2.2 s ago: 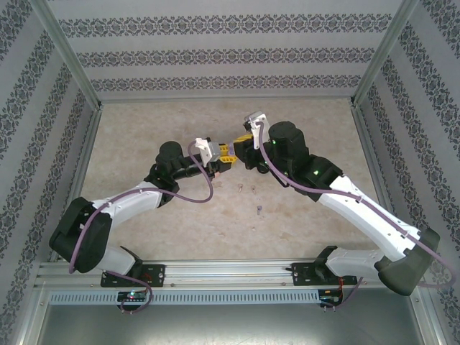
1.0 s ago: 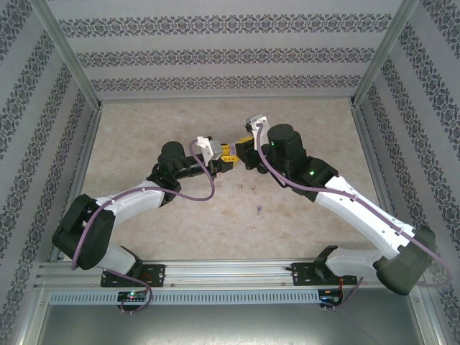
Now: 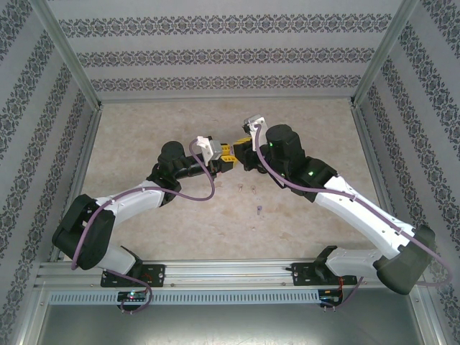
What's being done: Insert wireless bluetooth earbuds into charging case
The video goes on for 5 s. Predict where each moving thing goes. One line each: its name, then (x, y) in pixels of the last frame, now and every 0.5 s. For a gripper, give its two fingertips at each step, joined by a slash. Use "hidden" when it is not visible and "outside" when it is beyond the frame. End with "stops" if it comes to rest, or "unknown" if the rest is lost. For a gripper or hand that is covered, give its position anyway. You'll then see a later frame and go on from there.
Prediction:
purple charging case: (234, 149) (234, 149) (234, 149) (235, 148) (236, 147) (238, 145) (238, 143) (231, 146) (228, 148) (225, 151) (224, 152)
robot's left gripper: (239, 151)/(240, 155) (239, 151)/(240, 155) (239, 151)/(240, 155) (240, 152)/(241, 156) (240, 151)/(242, 155) (241, 148)/(242, 152) (240, 145)/(242, 149) (233, 148)/(235, 152) (226, 153)/(228, 158) stops
robot's right gripper: (234, 144)/(238, 142) (235, 143)/(238, 141) (235, 142)/(238, 140) (237, 144)/(239, 143) (234, 148)/(237, 147) (227, 150)/(245, 141) (264, 137)/(284, 138) (261, 199)/(278, 203) (255, 203)/(267, 206) (253, 204)/(263, 206) (255, 204)/(263, 206)

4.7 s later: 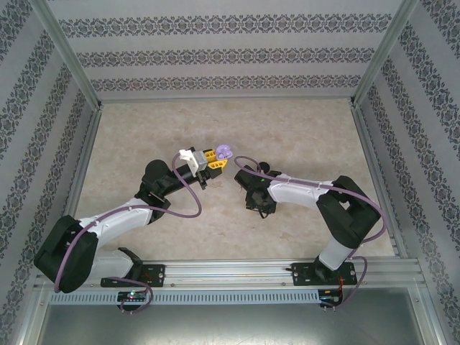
purple charging case: (224, 152) (224, 152) (224, 152) (226, 150) (230, 148) (234, 145) stops
robot's left gripper: (225, 154)/(227, 159) (225, 154)/(227, 159) (225, 154)/(227, 159) (226, 154)/(228, 159) (231, 150)/(233, 155) (236, 148)/(238, 152) stops
robot's right gripper: (254, 204)/(262, 206) (256, 205)/(262, 206) (258, 205)/(262, 206) (265, 188)/(268, 190) (267, 138)/(271, 140) (245, 134)/(250, 134) (238, 134)/(242, 134) (237, 137)/(241, 137) (239, 138)/(243, 138) (237, 139)/(241, 139) (234, 138)/(242, 138)

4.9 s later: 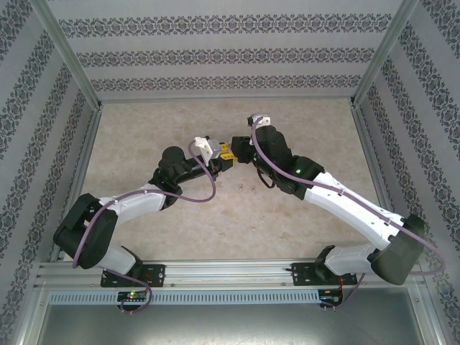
purple charging case: (236, 146) (238, 147) (240, 147) (247, 144) (268, 151) (294, 173) hidden hidden hidden hidden hidden
robot's left gripper: (237, 148)/(239, 152) (238, 149)/(240, 153) (240, 150)/(242, 154) (246, 153)/(248, 157) (267, 139)/(269, 141) (295, 177)/(298, 178) (288, 178)/(296, 178) (282, 169)/(295, 171) (283, 169)/(297, 171) (281, 176)/(295, 180) (270, 170)/(285, 177)
robot's right gripper: (234, 138)/(241, 138) (234, 138)/(253, 137) (239, 122)/(243, 122) (245, 144)/(248, 144) (302, 151)/(314, 159) (308, 158)/(322, 167) (306, 158)/(321, 168) (308, 149)/(324, 161) (310, 148)/(327, 160) stops

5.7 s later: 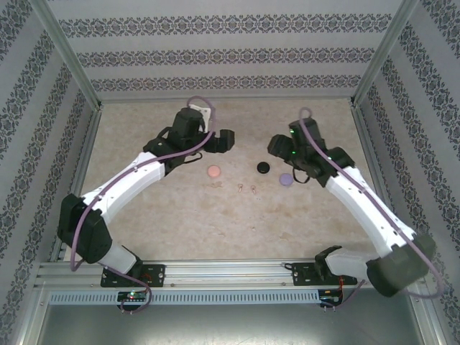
robot's left gripper: (208, 131)/(232, 134) (164, 142)/(185, 132) (161, 144)/(178, 131) (162, 144)/(179, 131) (163, 144)/(180, 131) (160, 138)/(177, 126) (159, 136)/(176, 124) (156, 136)/(173, 123) (157, 136)/(173, 123) (158, 136)/(174, 123) (162, 139)/(178, 127)
robot's right gripper: (274, 144)/(292, 153) (226, 149)/(245, 153) (205, 157)/(222, 160) (200, 162)/(216, 164) (200, 176)/(217, 177) (196, 166)/(213, 161) (201, 175)/(216, 165) (204, 181)/(216, 172) (205, 180)/(216, 172) (206, 179)/(215, 172) (216, 172)/(225, 168)

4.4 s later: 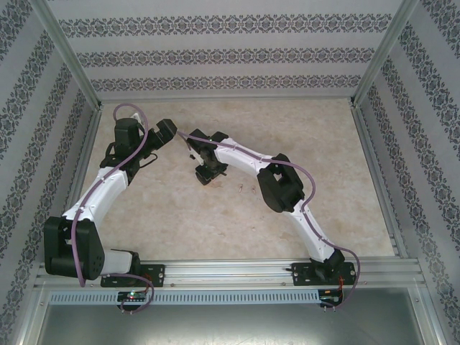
robot's left gripper: (157, 136)/(174, 123) (160, 137)/(176, 125) (181, 142)/(194, 136) (216, 149)/(229, 151) (225, 145)/(233, 146) (229, 141)/(236, 143) (232, 139)/(236, 140) (233, 138)/(235, 139) (234, 138)/(236, 138) (236, 142)/(238, 143) (240, 148)/(241, 149)
robot's right gripper: (206, 179)/(215, 172) (213, 176)/(222, 172) (230, 142)/(241, 143) (236, 132)/(243, 141) (235, 130)/(239, 141) (232, 130)/(235, 141) (230, 129)/(233, 140) (229, 129)/(233, 140) (229, 126)/(234, 142) (261, 118)/(268, 135) (245, 141)/(259, 143)

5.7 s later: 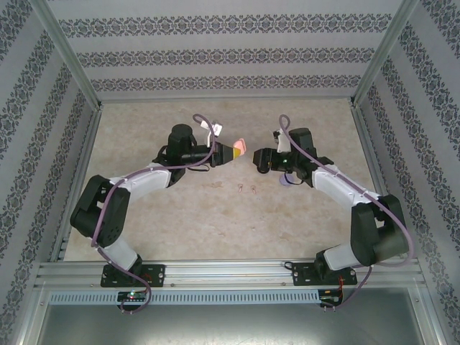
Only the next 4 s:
robot's left gripper: (239, 150)/(240, 151) (241, 151)/(242, 152) (242, 152)/(243, 152) (243, 151)/(244, 151) (246, 151)/(246, 152) (246, 153)/(247, 154) (247, 151)/(248, 152) (236, 137)/(243, 142) (233, 150)/(237, 157)
robot's right gripper: (253, 156)/(264, 158) (252, 153)/(260, 153) (250, 150)/(257, 151) (250, 151)/(256, 151) (250, 150)/(255, 150) (251, 150)/(253, 150) (252, 149)/(252, 149) (255, 146)/(255, 146) (250, 149)/(251, 149)

